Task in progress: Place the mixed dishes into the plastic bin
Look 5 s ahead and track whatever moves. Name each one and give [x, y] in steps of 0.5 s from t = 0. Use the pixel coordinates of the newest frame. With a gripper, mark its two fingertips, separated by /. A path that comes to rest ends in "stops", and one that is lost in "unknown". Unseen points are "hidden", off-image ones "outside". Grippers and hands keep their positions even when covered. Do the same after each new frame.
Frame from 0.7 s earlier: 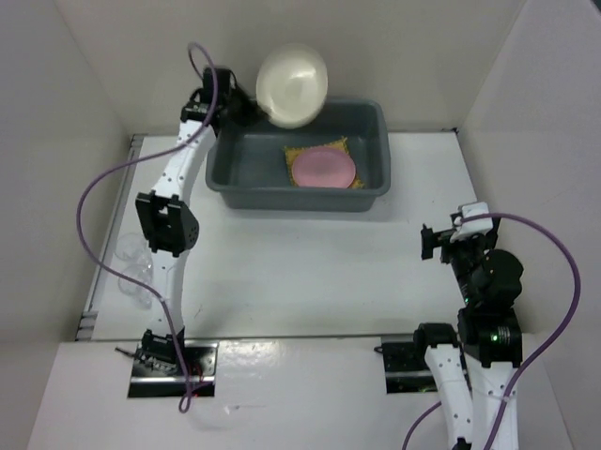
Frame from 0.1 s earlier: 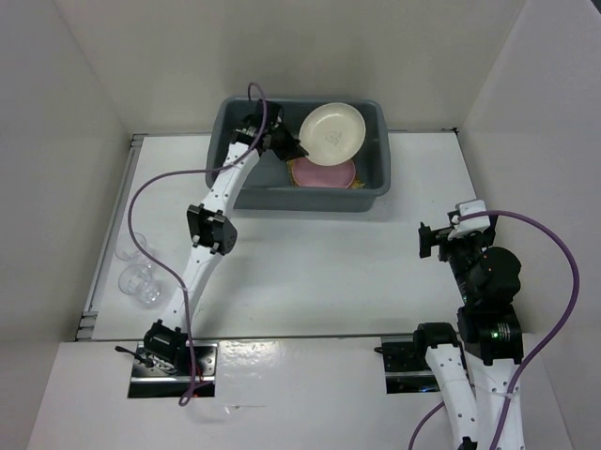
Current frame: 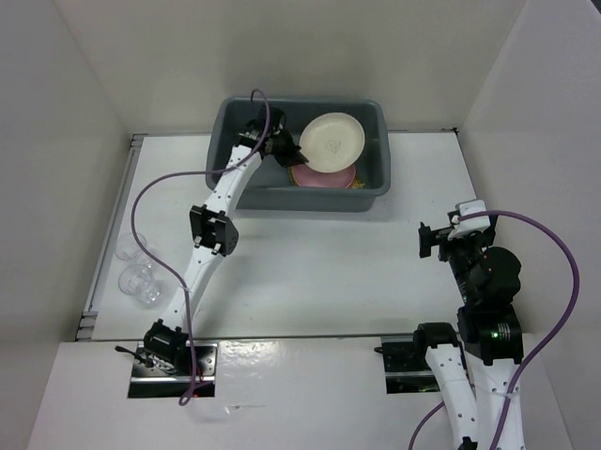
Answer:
cream plate: [332, 143] [323, 155] [318, 164] stops
clear plastic cup: [135, 250] [135, 250] [135, 250] hidden [135, 250] [134, 235] [133, 199] [176, 176] [241, 173] hidden hidden
robot's left gripper: [306, 161]/[306, 161] [293, 177]/[304, 168] [248, 116]/[275, 99] [146, 217]/[174, 200] [132, 228]/[160, 212] [139, 241]/[164, 226] [143, 201]/[143, 201] [222, 102]/[222, 102] [264, 166]/[264, 166] [278, 190]/[279, 190] [260, 185]/[282, 188]

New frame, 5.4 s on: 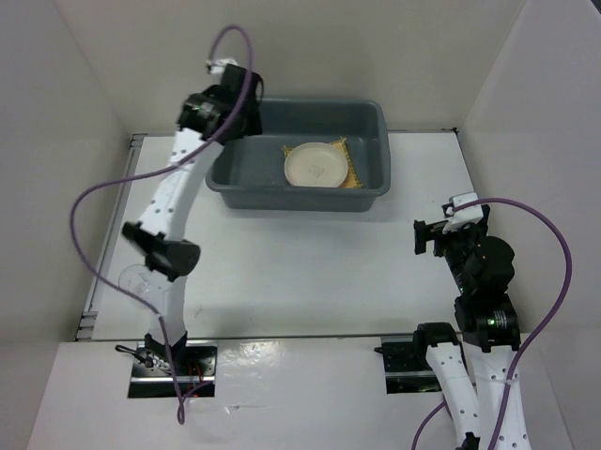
clear plastic cup: [140, 285] [140, 285] [140, 285] [140, 285] [148, 254] [168, 201] [229, 107] [263, 155] [244, 148] [239, 154] [242, 157]
robot's left gripper: [209, 134]/[245, 128] [147, 249]/[176, 227] [139, 267]/[161, 241] [141, 271]/[161, 245] [153, 266]/[158, 258] [158, 185]/[158, 185] [239, 94]/[239, 94] [272, 151]/[272, 151] [259, 134]/[259, 134] [249, 152]/[249, 152] [236, 156]/[259, 157]

